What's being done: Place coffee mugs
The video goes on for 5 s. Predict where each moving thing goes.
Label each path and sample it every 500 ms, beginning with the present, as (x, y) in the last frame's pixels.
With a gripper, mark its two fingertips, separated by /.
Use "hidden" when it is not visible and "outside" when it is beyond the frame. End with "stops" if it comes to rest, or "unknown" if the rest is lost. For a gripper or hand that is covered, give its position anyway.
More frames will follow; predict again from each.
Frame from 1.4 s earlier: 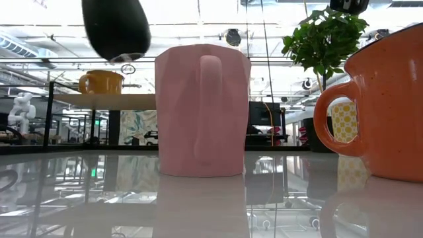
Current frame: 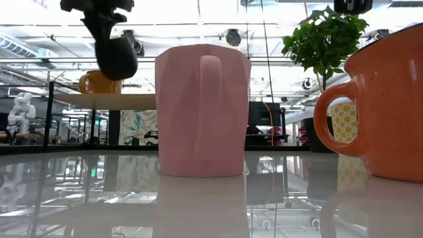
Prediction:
black rounded mug: (116, 58) (112, 63) (108, 69) (105, 73) (104, 73) (111, 75) (116, 75) stops
robot's left gripper: (106, 51)/(105, 51) (101, 57)/(100, 57) (95, 66)/(93, 66) (95, 70)/(89, 69) (103, 70)/(92, 70) (108, 61)/(98, 64) (109, 55)/(103, 58) (91, 28)/(100, 24) (78, 19)/(88, 10) (85, 16)/(95, 8) (90, 25)/(102, 18)
robot's right gripper: outside outside outside outside/(301, 7) outside/(286, 8) outside/(283, 11) outside outside (163, 24)/(163, 25) (155, 17)/(155, 17) (153, 43)/(153, 43)

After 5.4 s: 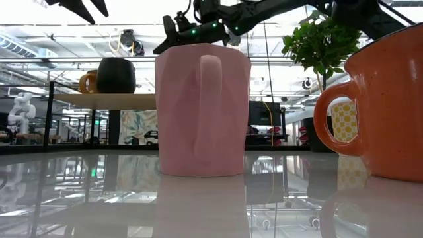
black rounded mug: (116, 75) (116, 75) (116, 75) (116, 75) (115, 75) (114, 75) (112, 75) (111, 75) (109, 74) (106, 74) (105, 74)
robot's left gripper: (96, 25)/(109, 18) (96, 25)/(108, 18) (97, 25)/(108, 18) (97, 25)/(108, 18) (98, 25)/(108, 17) (98, 25)/(108, 17) (95, 26)/(106, 18) (96, 26)/(106, 18) (96, 26)/(106, 18) (94, 37)/(104, 33) (109, 36)/(114, 32)
robot's right gripper: (155, 52)/(155, 52) (150, 67)/(150, 67) (143, 51)/(143, 51) (142, 66)/(142, 66) (141, 74)/(141, 74) (128, 80)/(128, 80) (140, 85)/(140, 85) (136, 82)/(136, 82) (122, 77)/(122, 77) (123, 72)/(123, 72) (122, 47)/(122, 47)

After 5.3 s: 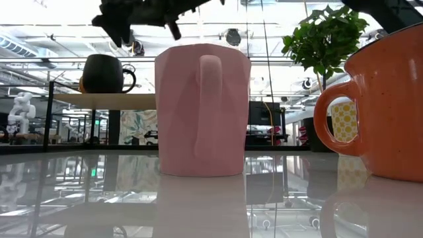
black rounded mug: (105, 74) (105, 74) (105, 74) (105, 74) (105, 74) (105, 74) (104, 74) (103, 74) (97, 70) (94, 70) (91, 71)
robot's left gripper: (121, 48)/(127, 44) (117, 49)/(126, 45) (110, 51)/(124, 48) (106, 58)/(120, 55) (104, 61)/(117, 58) (105, 61)/(117, 58) (98, 71)/(108, 69) (98, 73)/(104, 72) (102, 70)/(103, 70) stops
robot's right gripper: (131, 21)/(131, 21) (154, 7)/(154, 7) outside (182, 8)/(182, 8) (185, 14)/(185, 14) (187, 16)/(187, 16) (186, 16)/(186, 16) (187, 17)/(187, 17) stops

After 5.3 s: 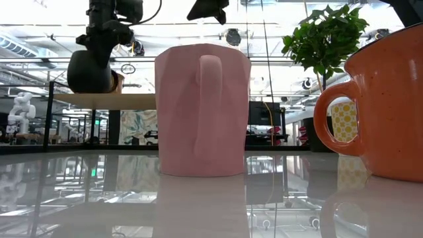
robot's left gripper: (100, 70)/(104, 68) (95, 66)/(106, 64) (107, 50)/(116, 47) (122, 63)/(127, 61) (108, 68)/(113, 68) (106, 67)/(111, 68) (104, 66)/(108, 66) (103, 63)/(106, 64) (103, 53)/(106, 52) (109, 39)/(110, 37) (94, 19)/(92, 14)
robot's right gripper: (188, 19)/(188, 19) (191, 22)/(191, 22) (189, 20)/(189, 20) (188, 19)/(188, 19) (189, 16)/(189, 16) (190, 16)/(190, 16) (194, 10)/(194, 10) (196, 9)/(196, 9) (195, 7)/(195, 7) (193, 2)/(193, 2) outside

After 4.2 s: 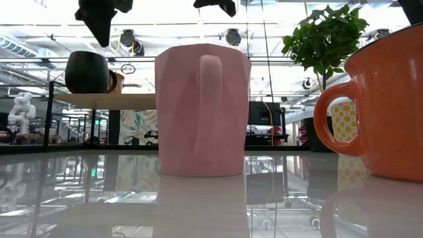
robot's left gripper: (105, 48)/(107, 47) (105, 33)/(105, 29) (83, 9)/(80, 3) outside outside outside outside outside outside outside outside
robot's right gripper: (195, 7)/(195, 7) outside outside outside outside outside outside outside outside outside outside

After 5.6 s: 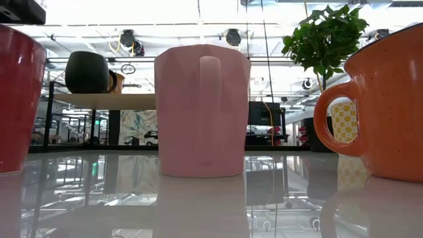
red tapered mug: (4, 98) (29, 59) (79, 38) (128, 17) (172, 19) (175, 38) (167, 51) (157, 59) (152, 63) (150, 64) (148, 65)
robot's left gripper: outside outside outside outside outside (168, 30)/(167, 30) (163, 45)/(162, 45) (153, 52)/(152, 52) (147, 57)/(146, 57) stops

